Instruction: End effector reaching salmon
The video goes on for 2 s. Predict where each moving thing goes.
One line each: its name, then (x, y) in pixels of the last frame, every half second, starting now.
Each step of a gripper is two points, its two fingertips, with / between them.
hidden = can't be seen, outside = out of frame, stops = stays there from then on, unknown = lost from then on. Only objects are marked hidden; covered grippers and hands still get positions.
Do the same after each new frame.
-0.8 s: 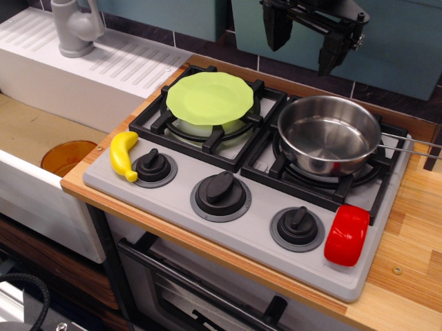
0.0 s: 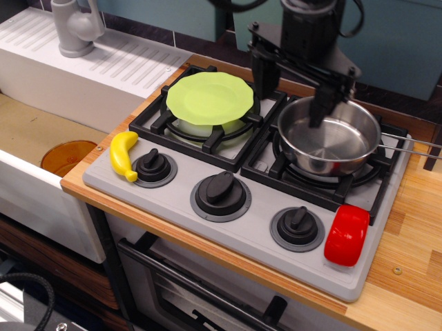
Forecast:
black robot gripper: (263, 97)/(315, 126) (265, 136)/(321, 170) (282, 172)/(344, 208) (312, 203)/(377, 241) (320, 222)/(381, 261)

